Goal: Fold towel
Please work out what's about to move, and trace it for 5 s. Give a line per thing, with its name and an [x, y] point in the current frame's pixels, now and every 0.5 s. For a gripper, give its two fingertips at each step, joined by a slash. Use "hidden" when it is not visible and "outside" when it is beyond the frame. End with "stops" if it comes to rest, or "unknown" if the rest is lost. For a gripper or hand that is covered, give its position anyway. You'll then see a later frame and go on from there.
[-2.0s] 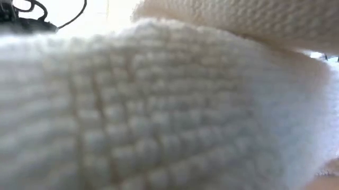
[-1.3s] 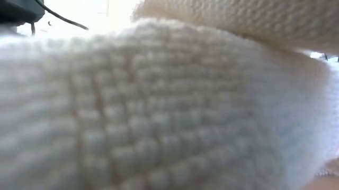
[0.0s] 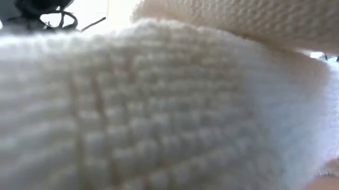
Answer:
left gripper: outside [71, 61]/[93, 58] [75, 62]/[95, 59] [79, 63]/[96, 60] [84, 63]/[99, 60] [96, 62]/[107, 59] [104, 60]/[112, 57] [106, 58]/[114, 55] outside outside outside

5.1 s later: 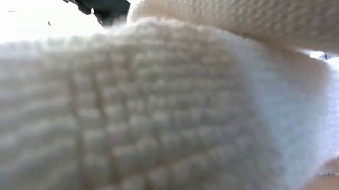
white plaid towel: [175, 100] [175, 100] [175, 100] [175, 100] [175, 99] [169, 95] [169, 95] [169, 95] [154, 98] [119, 92] [109, 82]

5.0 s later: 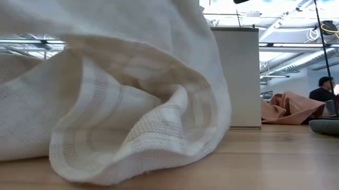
white plaid towel: [109, 82] [109, 82] [109, 82] [114, 82] [144, 90] [154, 92] [154, 92] [154, 90] [154, 86] [156, 81] [193, 69]
right gripper: outside [203, 6]/[197, 8] [204, 7]/[200, 9] [206, 12]/[207, 14] outside outside outside outside outside outside outside

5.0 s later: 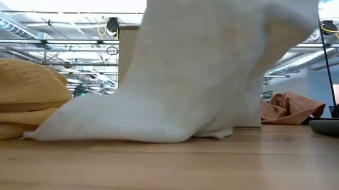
white plaid towel: [193, 69] [188, 66] [196, 63] [176, 63] [171, 81] [169, 95] [169, 95] [173, 93] [189, 83] [204, 74] [217, 66]

